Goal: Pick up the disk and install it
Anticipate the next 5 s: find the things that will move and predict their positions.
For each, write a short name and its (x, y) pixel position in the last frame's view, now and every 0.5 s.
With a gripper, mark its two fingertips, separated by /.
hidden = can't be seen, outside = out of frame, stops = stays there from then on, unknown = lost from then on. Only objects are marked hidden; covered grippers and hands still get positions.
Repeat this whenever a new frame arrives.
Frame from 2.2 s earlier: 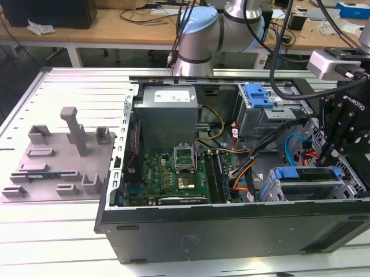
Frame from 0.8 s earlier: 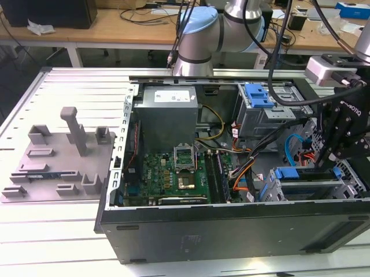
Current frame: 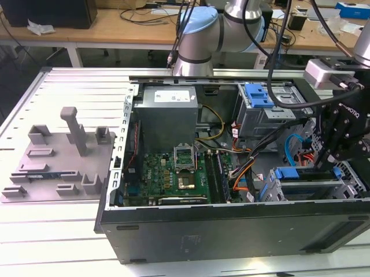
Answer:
gripper: (322, 166)/(324, 169) (321, 167)/(323, 169) (321, 168)/(323, 170) (320, 163)/(327, 172) (327, 154)/(334, 162) (330, 146)/(338, 154) (331, 142)/(338, 150) stops

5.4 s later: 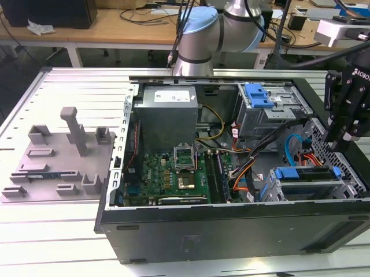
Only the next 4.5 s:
gripper: (331, 142)/(338, 150) (327, 136)/(335, 143) (324, 135)/(331, 141) (309, 132)/(316, 138) (304, 132)/(313, 140) (306, 133)/(315, 140) (306, 134)/(314, 142) (304, 136)/(312, 144) (305, 140)/(313, 147) (304, 144)/(312, 151)

